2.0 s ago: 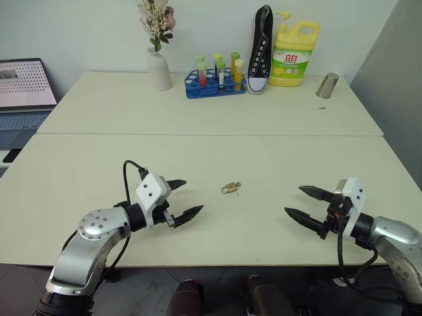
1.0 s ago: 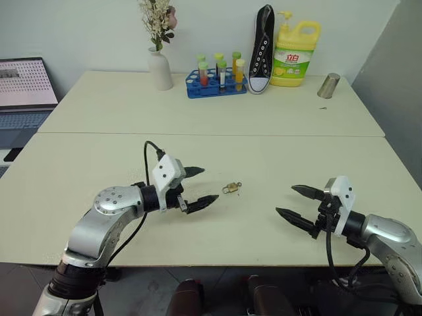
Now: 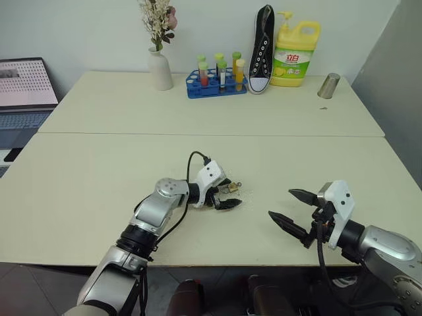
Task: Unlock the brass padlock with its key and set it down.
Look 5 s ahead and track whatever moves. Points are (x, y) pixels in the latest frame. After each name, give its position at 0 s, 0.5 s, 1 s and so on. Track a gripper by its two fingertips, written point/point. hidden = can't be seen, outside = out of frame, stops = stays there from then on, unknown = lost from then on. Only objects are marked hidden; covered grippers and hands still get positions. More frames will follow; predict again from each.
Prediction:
left gripper: (231, 182)/(242, 201) (232, 187)/(238, 196) (238, 183)/(238, 194) (237, 182)/(235, 194) stops
right gripper: (288, 191)/(268, 211) (289, 189)/(268, 210) (281, 187)/(264, 213) (265, 185)/(252, 211) (246, 183)/(236, 207) (242, 187)/(237, 200) (239, 191)/(238, 194) (239, 191)/(239, 193) (239, 191)/(239, 193) (239, 191)/(239, 193) (238, 190)/(233, 199)

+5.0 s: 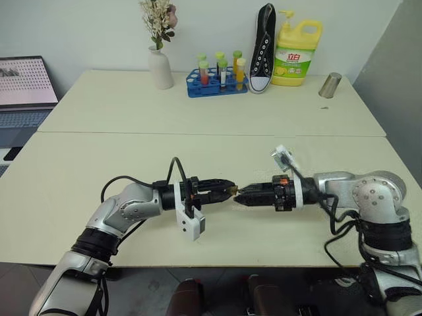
left gripper: (235, 184)/(233, 194) (237, 183)/(235, 194) (238, 185)/(235, 196) (238, 185)/(237, 196) (239, 184)/(237, 197) (236, 174)/(235, 200) (225, 171)/(229, 201) (224, 171)/(227, 194) (223, 171)/(225, 183) (228, 171)/(228, 174) (231, 183)/(231, 186)
right gripper: (238, 190)/(233, 199) (243, 179)/(235, 199) (234, 180)/(229, 194) (231, 187)/(229, 192) (231, 188)/(229, 193) (230, 189)/(229, 195) (231, 188)/(230, 193) (232, 186)/(231, 191) (234, 182)/(233, 188) (234, 178)/(233, 184) (234, 178)/(233, 183)

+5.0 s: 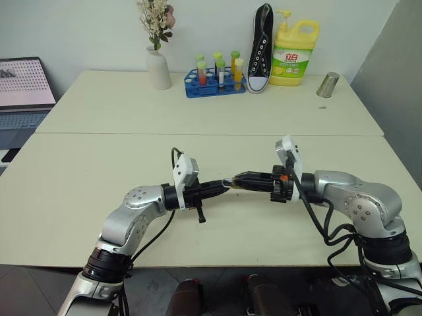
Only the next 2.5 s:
brass padlock: (233, 184) (233, 182) (234, 182) (236, 182) (241, 186) (243, 197)
left gripper: (231, 183)/(231, 186) (233, 184)/(233, 186) (233, 179)/(233, 182) (220, 196)/(220, 199) (202, 195)/(205, 219) (206, 187)/(212, 221)
right gripper: (234, 178)/(233, 183) (233, 177)/(233, 182) (235, 176)/(233, 182) (236, 178)/(235, 183) (241, 182)/(239, 187) (242, 194)/(240, 198)

